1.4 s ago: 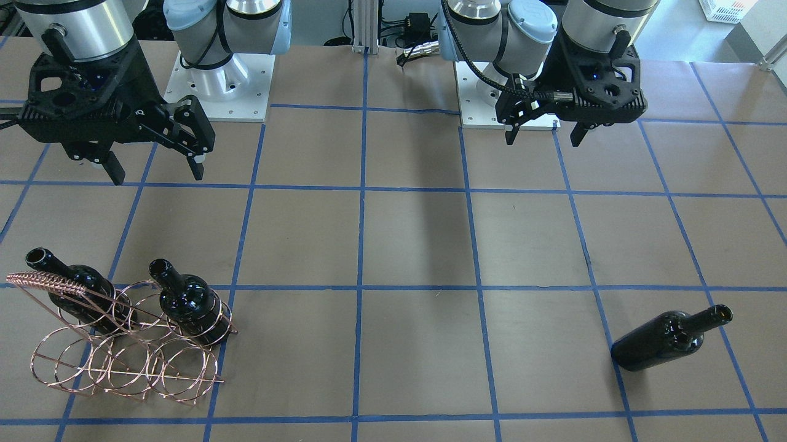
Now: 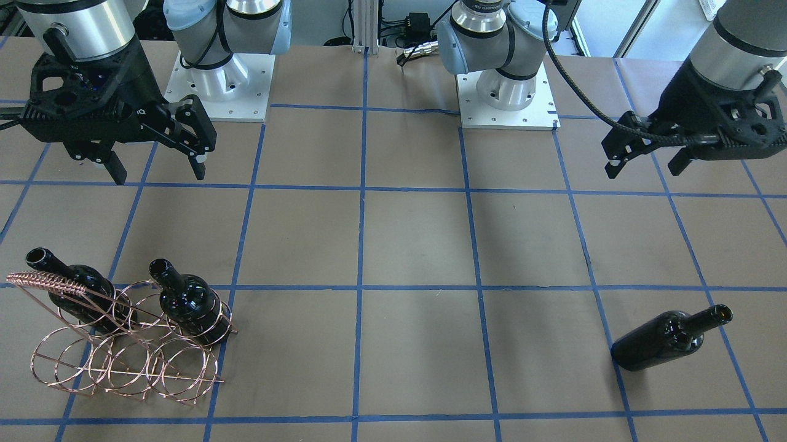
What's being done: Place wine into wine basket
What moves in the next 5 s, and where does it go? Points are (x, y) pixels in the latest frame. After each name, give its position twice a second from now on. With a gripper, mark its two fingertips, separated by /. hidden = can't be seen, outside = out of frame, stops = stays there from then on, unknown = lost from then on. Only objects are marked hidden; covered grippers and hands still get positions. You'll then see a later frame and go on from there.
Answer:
dark wine bottle: (664, 339) (664, 339) (664, 339) (664, 339) (664, 339) (664, 339) (664, 339) (664, 339) (616, 325) (566, 311) (516, 291)
robot's left gripper: (666, 172)/(609, 174) (711, 212)/(654, 218) (750, 259)/(693, 264) (743, 306)/(690, 310) (728, 326)/(678, 330) (721, 325)/(680, 327) (714, 322)/(680, 323) (703, 322)/(685, 322) (701, 316)/(682, 317) (630, 295)/(610, 297) (518, 253)/(498, 254)

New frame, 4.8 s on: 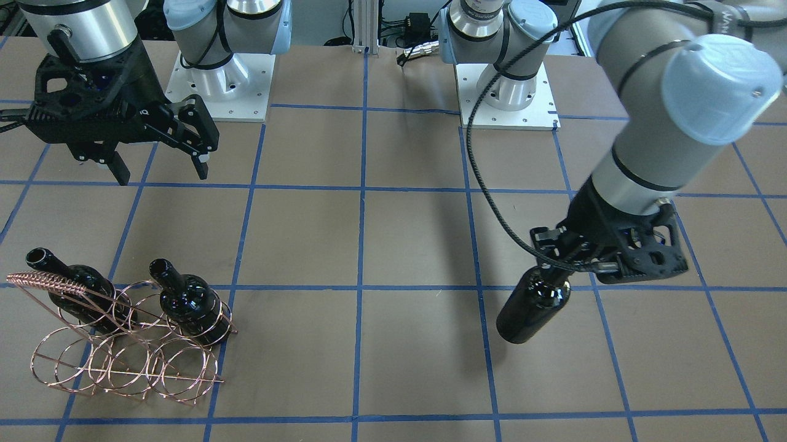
dark wine bottle: (536, 302) (489, 275) (441, 247) (393, 220) (386, 216) (382, 215) stops
robot's left gripper: (564, 270)/(543, 272) (469, 228)/(449, 229) (419, 201)/(400, 200) (402, 191)/(384, 190) (394, 189)/(377, 187) (394, 188)/(377, 186) (399, 188)/(370, 185) (393, 177)/(341, 169) (445, 190)/(386, 185) (569, 203)/(509, 202) (610, 185)/(550, 187)
robot's right gripper: (200, 174)/(126, 178) (200, 173)/(126, 178) (200, 173)/(126, 177) (200, 174)/(126, 178) (199, 174)/(124, 178) (199, 174)/(125, 178) (197, 174)/(123, 177) (202, 169)/(130, 172) (238, 163)/(170, 161) (333, 147)/(270, 142) (398, 167)/(344, 161)

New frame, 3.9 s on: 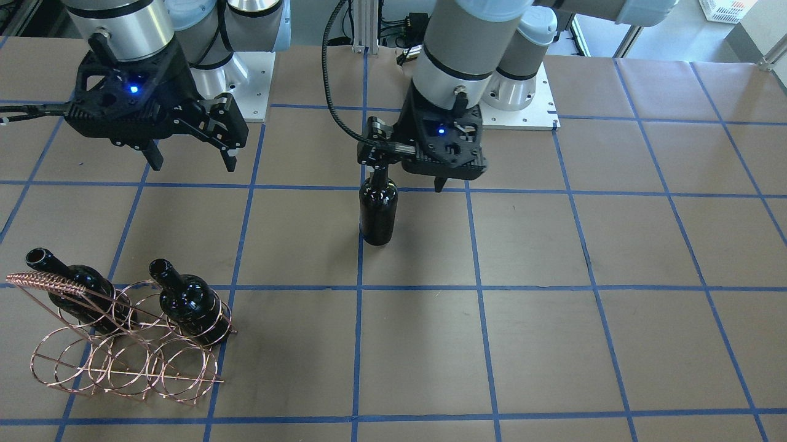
dark wine bottle: (379, 210) (379, 210) (379, 210) (379, 210) (377, 208) (376, 206) (337, 207) (231, 212) (125, 216) (103, 248) (99, 281)
robot's left gripper: (435, 188)/(376, 181) (557, 203)/(497, 202) (610, 187)/(550, 189) (606, 173)/(547, 174) (604, 167)/(545, 168) (603, 163)/(545, 165) stops
robot's right gripper: (231, 165)/(162, 162) (324, 147)/(260, 141) (394, 164)/(339, 158) (398, 183)/(354, 177) (398, 180)/(362, 176) (392, 179)/(374, 177) (356, 166)/(336, 164) (207, 152)/(184, 150) (85, 158)/(57, 157) (62, 209)/(33, 209) (62, 244)/(34, 245)

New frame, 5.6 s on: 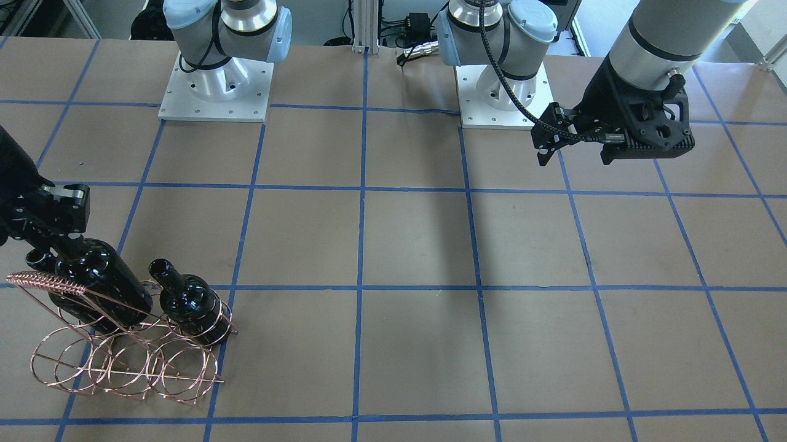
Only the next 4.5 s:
dark wine bottle: (101, 279) (107, 282) (112, 285) (120, 288) (129, 291) stops
robot's left gripper: (600, 161)/(542, 162) (600, 160)/(542, 162) (598, 156)/(539, 157) (594, 146)/(534, 146) (584, 144)/(524, 143) (584, 143)/(524, 143) (585, 143)/(525, 143) (584, 143)/(523, 142) (587, 137)/(526, 136) (598, 132)/(535, 132)
robot's right gripper: (70, 241)/(42, 243) (75, 244)/(47, 246) (83, 246)/(56, 249) (99, 261)/(73, 264) (115, 265)/(91, 269) (117, 263)/(72, 269) (113, 192)/(35, 198) (139, 116)/(59, 113) (189, 107)/(115, 102) (196, 107)/(124, 100)

